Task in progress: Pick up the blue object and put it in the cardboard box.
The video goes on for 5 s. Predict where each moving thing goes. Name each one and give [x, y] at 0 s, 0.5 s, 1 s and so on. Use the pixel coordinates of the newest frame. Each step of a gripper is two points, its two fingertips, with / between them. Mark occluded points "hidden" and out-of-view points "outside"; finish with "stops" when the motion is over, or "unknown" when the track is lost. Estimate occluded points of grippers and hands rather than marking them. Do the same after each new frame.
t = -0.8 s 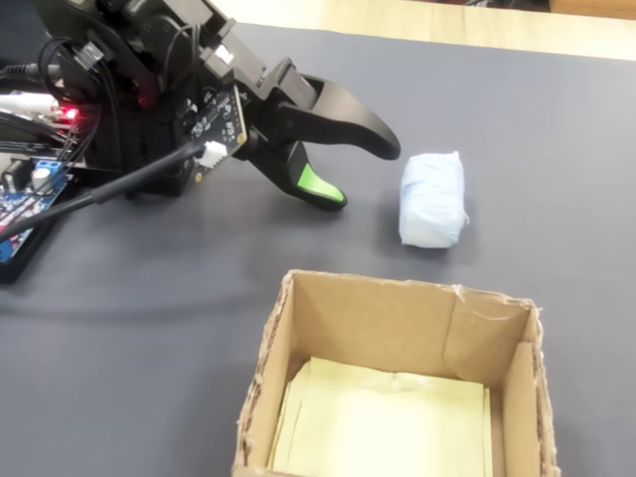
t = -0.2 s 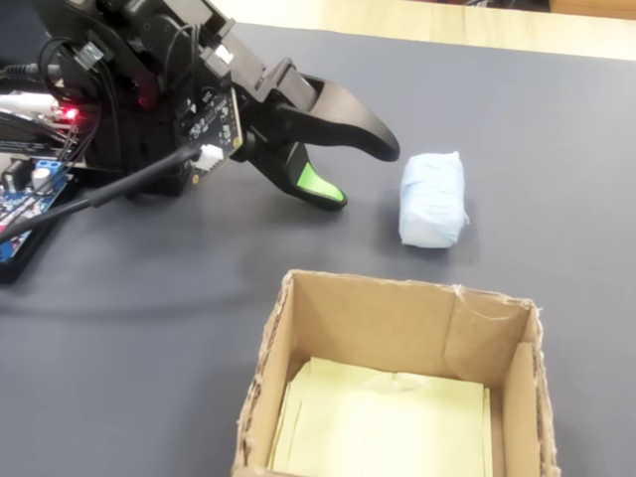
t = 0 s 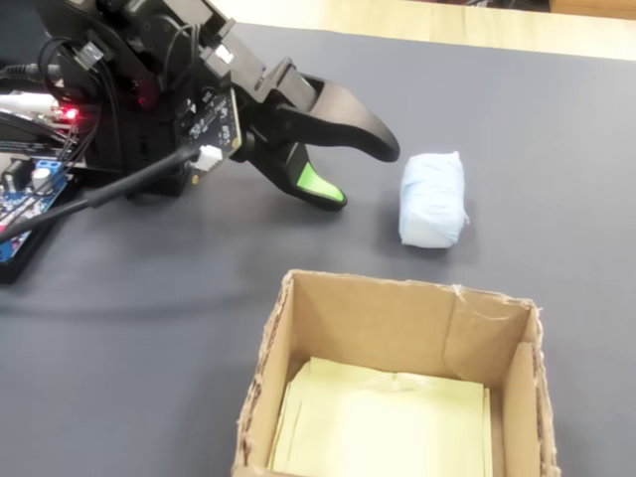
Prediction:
light blue wrapped block: [432, 200] [432, 200] [434, 201] [436, 202] [436, 197] [436, 191] [439, 178] [447, 151] [421, 203] [430, 440] [400, 474]
black robot gripper: [395, 156]/[343, 204] [395, 157]/[343, 204] [424, 170]/[360, 202] [454, 182]/[378, 200] [463, 182]/[390, 201] [466, 179]/[401, 203] [473, 166]/[415, 198] [480, 135]/[433, 186] [445, 188]/[412, 240] [414, 263]/[391, 302] [470, 177]/[436, 238]

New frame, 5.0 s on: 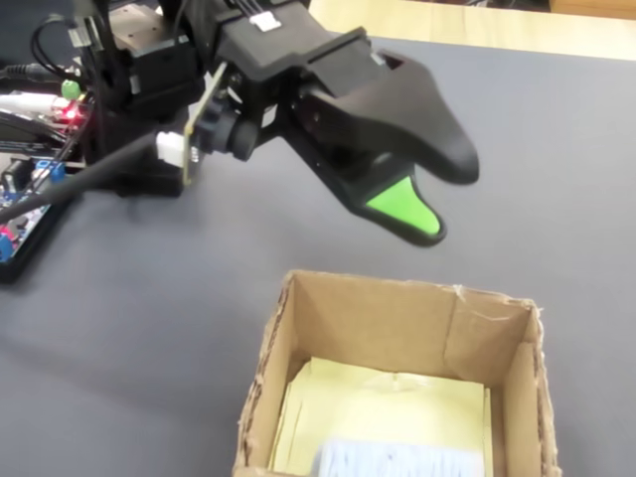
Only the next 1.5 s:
black robot gripper: [470, 177]/[436, 238] [480, 76]/[439, 154] [445, 105]/[400, 171] [410, 134]/[361, 189]

